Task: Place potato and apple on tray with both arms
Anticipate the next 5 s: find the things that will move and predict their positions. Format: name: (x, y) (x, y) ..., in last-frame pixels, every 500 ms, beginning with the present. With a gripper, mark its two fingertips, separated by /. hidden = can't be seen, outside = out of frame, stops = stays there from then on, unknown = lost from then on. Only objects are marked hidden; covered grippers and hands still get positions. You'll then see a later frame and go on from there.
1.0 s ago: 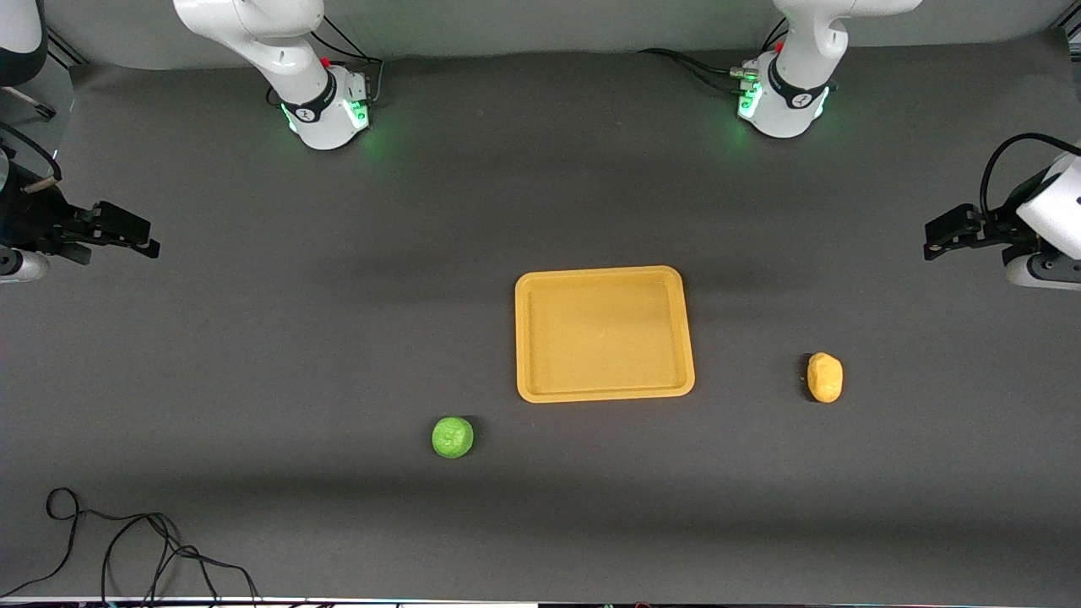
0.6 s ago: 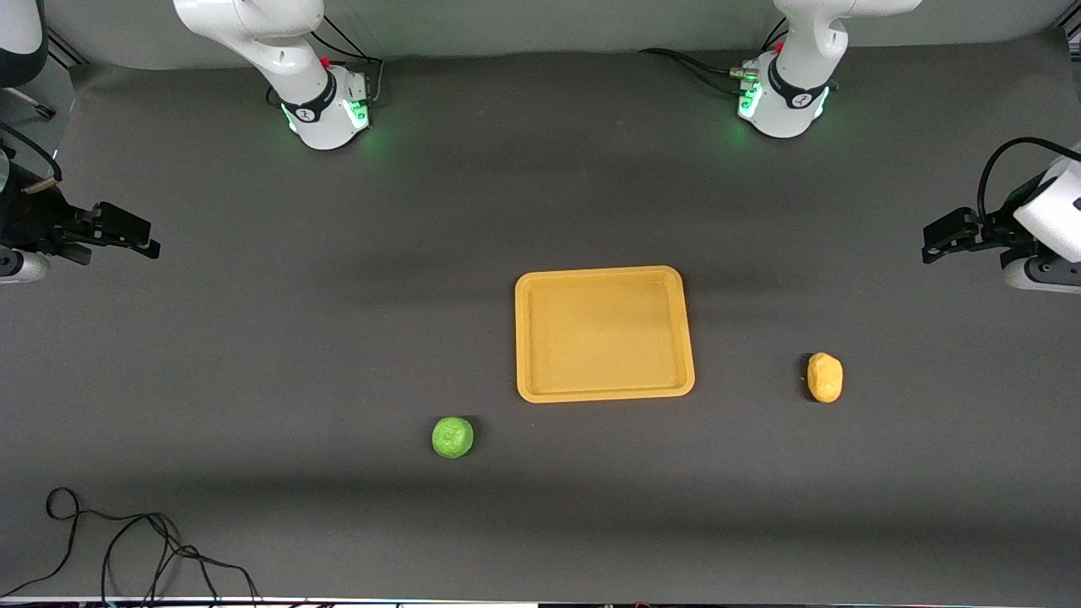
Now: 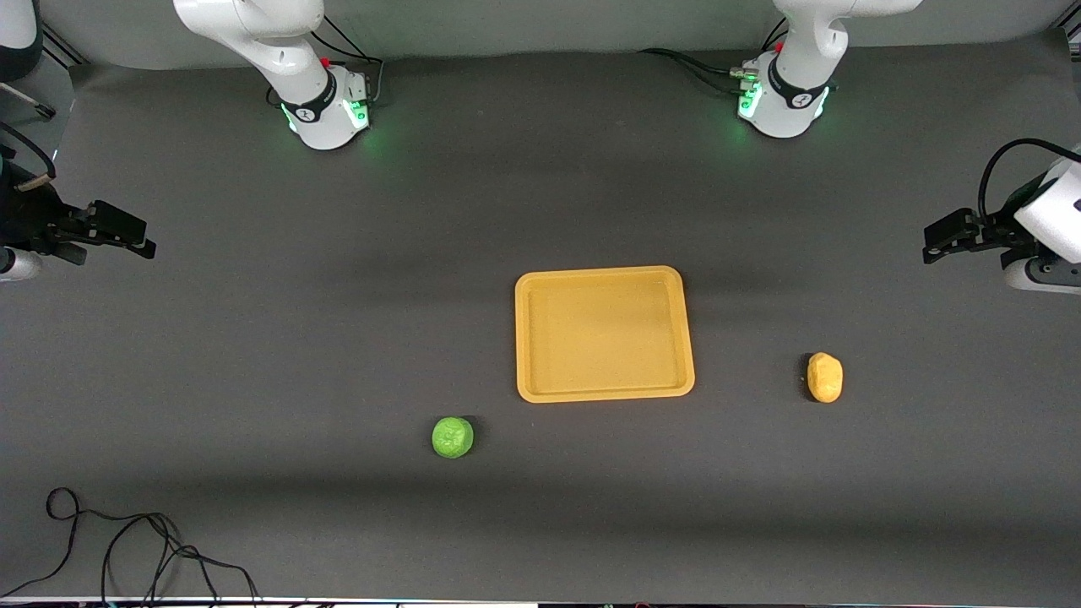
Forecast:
yellow potato: (824, 377) (824, 377) (824, 377) (824, 377) (819, 377) (768, 361) (684, 333) (662, 324) stops
green apple: (451, 437) (451, 437) (451, 437) (451, 437) (451, 437) (451, 437) (451, 437) (449, 437) (441, 436) (409, 386) (382, 323)
robot's left gripper: (929, 257)/(1001, 263) (914, 286)/(982, 291) (850, 347)/(903, 351) (817, 369)/(865, 375) (815, 379)/(842, 382) (758, 366)/(785, 365) (652, 336)/(677, 332) (652, 327)/(676, 324) (651, 333)/(696, 328) (773, 330)/(830, 323) (852, 303)/(916, 298)
robot's right gripper: (87, 258)/(151, 253) (87, 258)/(151, 253) (100, 271)/(163, 265) (199, 330)/(262, 321) (354, 351)/(416, 349) (385, 389)/(443, 387) (411, 437)/(461, 437) (427, 442)/(473, 442) (431, 443)/(464, 443) (384, 400)/(425, 401) (385, 303)/(431, 301)

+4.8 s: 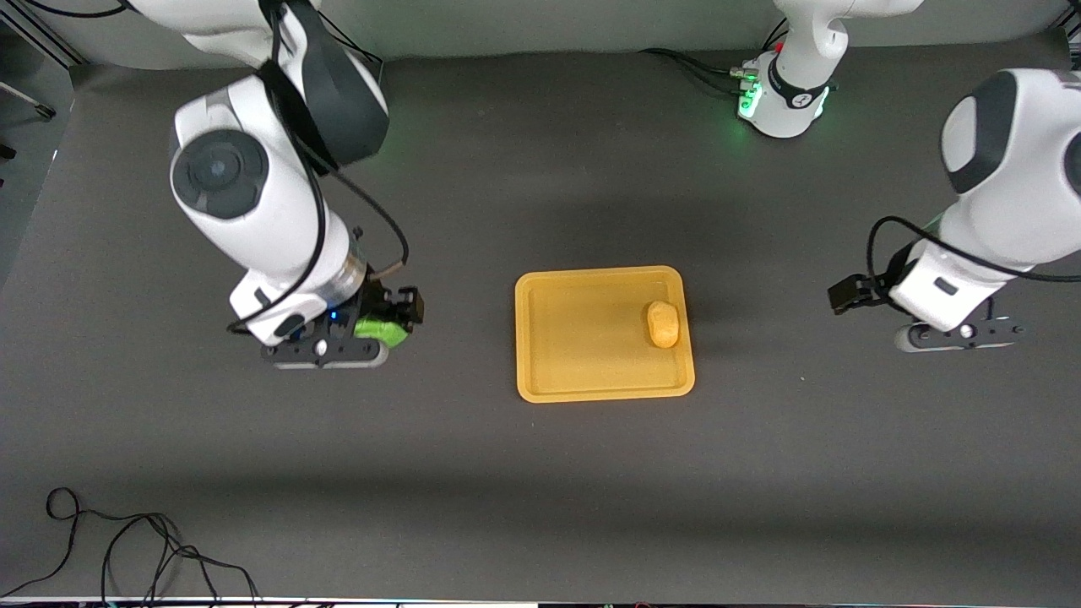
green apple: (382, 323) hidden (593, 240) (602, 297) (597, 318) (591, 333) stops
robot's left gripper: (838, 309)/(901, 303) (856, 300)/(920, 295) (922, 277)/(993, 277) (917, 275)/(990, 280) (922, 265)/(996, 272) (923, 267)/(996, 275) (927, 269)/(1000, 275) (930, 269)/(1004, 276) (932, 271)/(1006, 277) (933, 280)/(1008, 287) (932, 280)/(1006, 287)
robot's right gripper: (363, 328)/(408, 327) (471, 268)/(515, 267) (572, 244)/(611, 246) (586, 302)/(620, 304) (579, 333)/(611, 335) (571, 334)/(617, 338) (523, 286)/(580, 297) (371, 272)/(440, 275) (189, 266)/(257, 264) (98, 267)/(161, 269) (84, 256)/(146, 259)

